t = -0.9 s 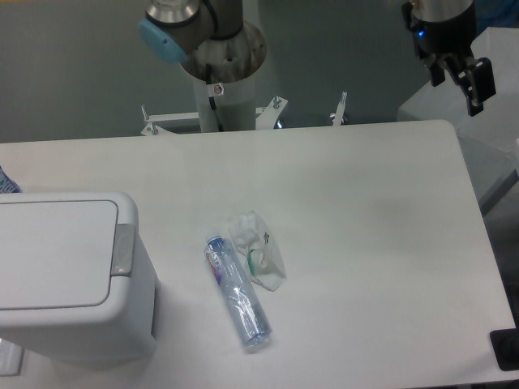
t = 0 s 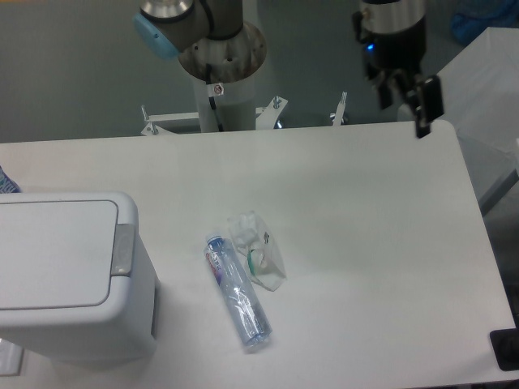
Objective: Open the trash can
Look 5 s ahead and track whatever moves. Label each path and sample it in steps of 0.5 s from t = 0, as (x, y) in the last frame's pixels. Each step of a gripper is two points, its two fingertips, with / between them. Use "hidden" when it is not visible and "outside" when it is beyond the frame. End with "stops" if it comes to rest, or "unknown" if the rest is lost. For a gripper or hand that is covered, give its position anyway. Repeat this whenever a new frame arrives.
gripper: (424, 132)/(389, 106) (366, 162)/(318, 142) (289, 192)/(227, 178) (231, 236)/(164, 228) (207, 253)/(141, 243) (195, 261)/(130, 250) (192, 264)/(127, 253) (188, 267)/(124, 257) stops

